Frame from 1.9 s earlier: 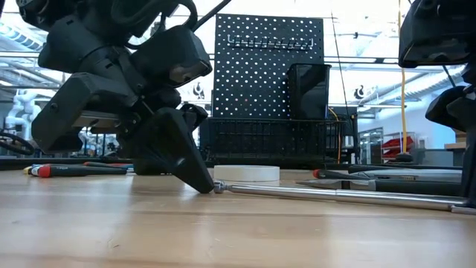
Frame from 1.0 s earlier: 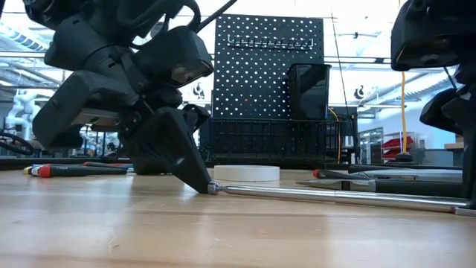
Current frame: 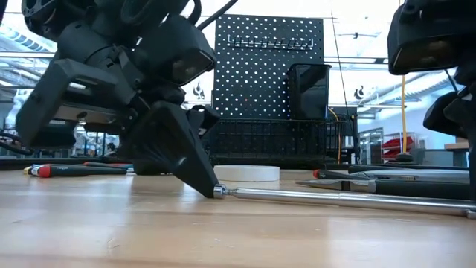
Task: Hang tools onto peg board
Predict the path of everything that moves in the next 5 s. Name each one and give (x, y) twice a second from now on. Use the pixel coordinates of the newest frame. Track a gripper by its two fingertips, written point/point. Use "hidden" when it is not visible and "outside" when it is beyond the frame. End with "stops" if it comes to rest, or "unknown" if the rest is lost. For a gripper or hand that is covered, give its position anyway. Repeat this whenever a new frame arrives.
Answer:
silver telescoping magnetic pickup tool: (353, 201) (362, 201) (371, 201) (377, 201) (373, 201) (370, 201) (361, 200) hidden hidden hidden hidden
robot's left gripper: (219, 185)/(219, 185) (273, 188)/(273, 188) (305, 185)/(305, 185) (274, 139)/(272, 139) (327, 113)/(328, 115) (324, 200)/(325, 209) (308, 226)/(307, 228) (322, 179)/(322, 180) outside outside outside
robot's right gripper: outside (441, 254)/(441, 254) (428, 250)/(427, 249) (410, 243)/(410, 243) (411, 245)/(411, 245) (409, 245)/(409, 244) (384, 232)/(383, 231) (373, 50)/(364, 66) outside outside outside

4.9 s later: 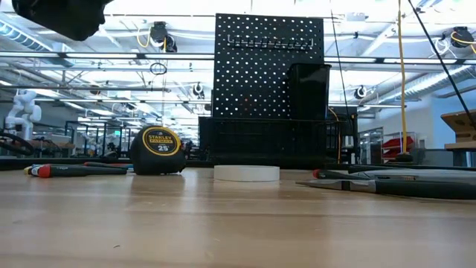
silver telescoping magnetic pickup tool: hidden hidden hidden (321, 2) (319, 33) (315, 65) (312, 80) hidden hidden hidden hidden
robot's right gripper: outside outside outside outside (313, 28)/(314, 28) (306, 66)/(308, 66) (308, 78)/(311, 78) (297, 68)/(315, 68) (303, 40)/(318, 53) (378, 51)/(395, 70) (421, 144)/(420, 159)

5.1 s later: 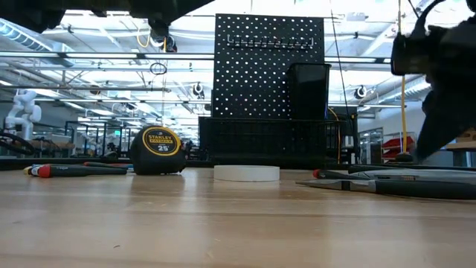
black-handled needle-nose pliers: (394, 187) (394, 187) (394, 187) (393, 187) (385, 188) (378, 190) (370, 186) (363, 175) (358, 172) (350, 161) (334, 132)
black screwdriver with red cap: (361, 176) (361, 176) (361, 176) (361, 177) (365, 178) (368, 179) stops
robot's left gripper: outside (236, 62)/(235, 54) (264, 69)/(265, 70) (266, 98)/(267, 104) (267, 98)/(268, 103) (278, 93)/(278, 94) (284, 142)/(288, 144) (283, 156)/(287, 161) (284, 156)/(287, 161) (285, 159)/(286, 161) (281, 155)/(281, 155)
robot's right gripper: (419, 158)/(417, 166) (424, 130)/(410, 151) (426, 131)/(393, 159) (352, 172)/(346, 160) (361, 218)/(357, 201) (348, 216)/(347, 212) (313, 189)/(312, 186) (307, 179)/(306, 176) (303, 174)/(302, 171) (304, 174)/(302, 171) (337, 136)/(331, 135)

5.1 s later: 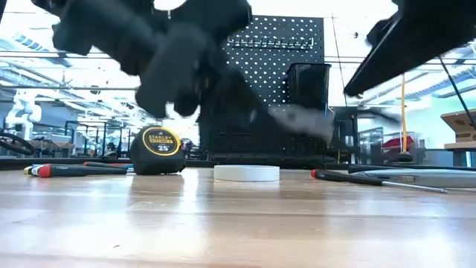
black-handled needle-nose pliers: (330, 127) (315, 77) hidden hidden hidden hidden hidden (299, 2) (303, 24) (306, 46) hidden
robot's left gripper: (283, 132)/(284, 133) (275, 82)/(275, 82) outside outside outside outside outside outside outside stops
robot's right gripper: (351, 105)/(344, 108) (446, 27)/(427, 44) outside/(394, 18) outside outside outside outside outside (313, 13)/(315, 14) (308, 40)/(310, 41) (305, 41)/(312, 44)

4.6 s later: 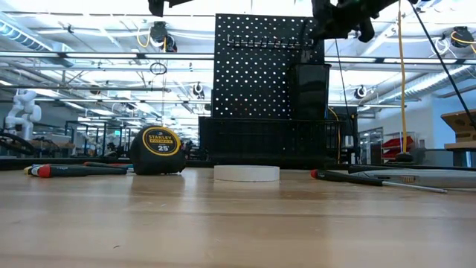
robot's left gripper: outside outside outside outside outside outside outside outside outside (70, 46)/(58, 43) outside
robot's right gripper: (308, 42)/(309, 42) (304, 41)/(313, 45) (303, 19)/(314, 29) outside/(287, 6) outside/(264, 20) outside/(265, 22) outside/(264, 19) outside/(265, 21) outside/(265, 20) outside outside

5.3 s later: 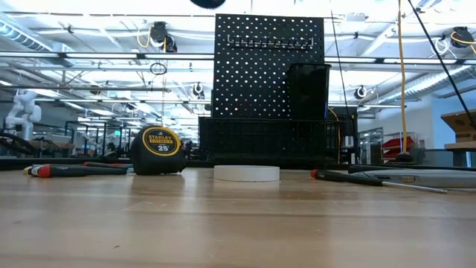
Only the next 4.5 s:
blue and orange scissors: (207, 1) (244, 1) (281, 1) (303, 3) (301, 7) (300, 11) (290, 6) (287, 4) (260, 4) (234, 4)
robot's left gripper: outside outside outside outside outside outside (291, 9)/outside outside outside (235, 3)/outside

